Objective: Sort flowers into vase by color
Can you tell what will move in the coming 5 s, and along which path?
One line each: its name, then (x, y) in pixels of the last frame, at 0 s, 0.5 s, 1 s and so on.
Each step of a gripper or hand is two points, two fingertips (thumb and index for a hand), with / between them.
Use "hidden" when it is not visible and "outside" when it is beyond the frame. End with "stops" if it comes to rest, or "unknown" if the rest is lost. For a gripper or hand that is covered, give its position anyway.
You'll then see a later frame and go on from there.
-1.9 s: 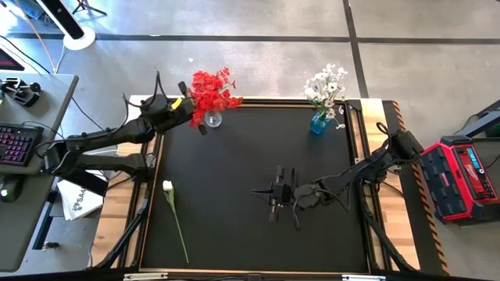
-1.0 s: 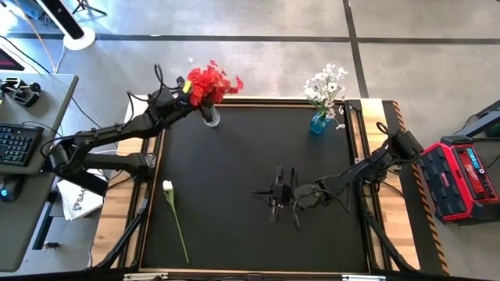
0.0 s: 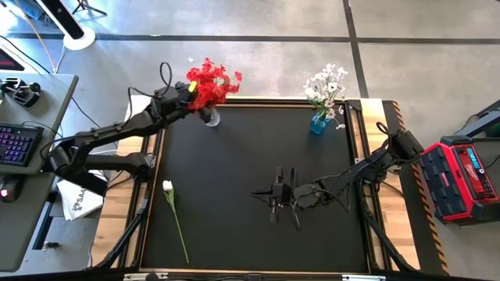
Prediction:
white tulip with green stem: (175, 218) (175, 218) (175, 218) (175, 218) (175, 218) (175, 218) (175, 218) (175, 218) (178, 215) (185, 208) (193, 201)
left gripper: (216, 95)/(217, 98) (214, 95)/(216, 98) (213, 94)/(216, 100) (210, 91)/(216, 104) (204, 101)/(211, 115) (204, 125)/(209, 139) (194, 169)/(200, 182) (178, 208)/(189, 215) (175, 210)/(189, 213) (185, 205)/(193, 207) (195, 199)/(196, 201)
right gripper: (250, 192)/(250, 195) (250, 192)/(250, 195) (250, 192)/(250, 195) (250, 192)/(250, 195) (250, 193)/(250, 195) (251, 194)/(251, 196) (251, 190)/(251, 193) (251, 186)/(251, 188) (253, 187)/(253, 190) (257, 188)/(257, 192) (262, 190)/(262, 194)

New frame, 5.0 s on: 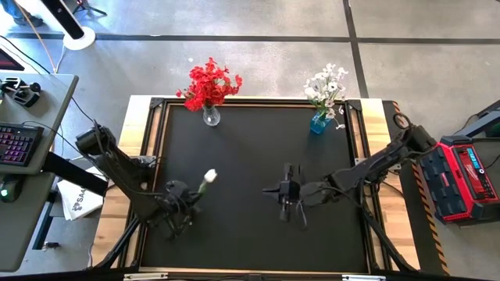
white tulip with green stem: (193, 201) (217, 197) (232, 194) (244, 186) (280, 154) (315, 122) (328, 107) (325, 103) (321, 100) (316, 97) (314, 99)
left gripper: (195, 199)/(196, 201) (224, 195)/(224, 198) (235, 192)/(235, 195) (239, 185)/(239, 192) (236, 179)/(237, 188) (233, 174)/(236, 185) stops
right gripper: (262, 190)/(262, 194) (246, 194)/(246, 203) (242, 189)/(241, 199) (247, 184)/(247, 188) (281, 150)/(280, 154) (315, 117)/(313, 120) (326, 103)/(325, 105) (323, 101)/(321, 103) (319, 102)/(318, 105) (316, 104)/(315, 107) (316, 105)/(313, 111)

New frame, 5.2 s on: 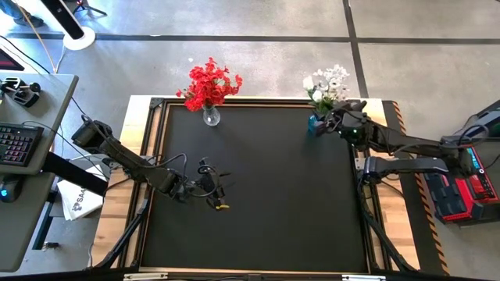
left gripper: (232, 173)/(235, 183) (232, 175)/(235, 185) (230, 175)/(233, 185) (229, 173)/(232, 183) (222, 158)/(224, 168) (212, 145)/(214, 154) (198, 145)/(199, 151) (196, 152)/(196, 155) (197, 156)/(197, 158) stops
right gripper: (316, 105)/(312, 112) (317, 115)/(313, 128) (314, 146)/(314, 158) (314, 171)/(317, 177) (319, 175)/(321, 179) (324, 178)/(325, 181) (324, 180)/(326, 183) (324, 180)/(326, 183) (334, 180)/(336, 186) (324, 170)/(325, 173) (319, 167)/(320, 170)

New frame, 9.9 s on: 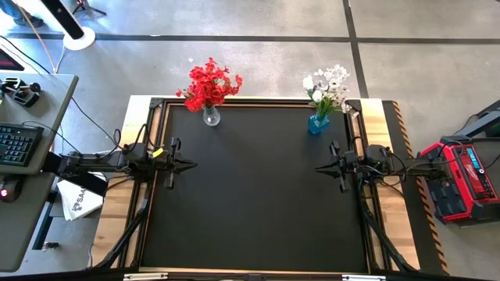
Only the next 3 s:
human hand: outside outside outside outside (0, 202)/(5, 190) (0, 188)/(11, 175) (0, 187)/(12, 175)

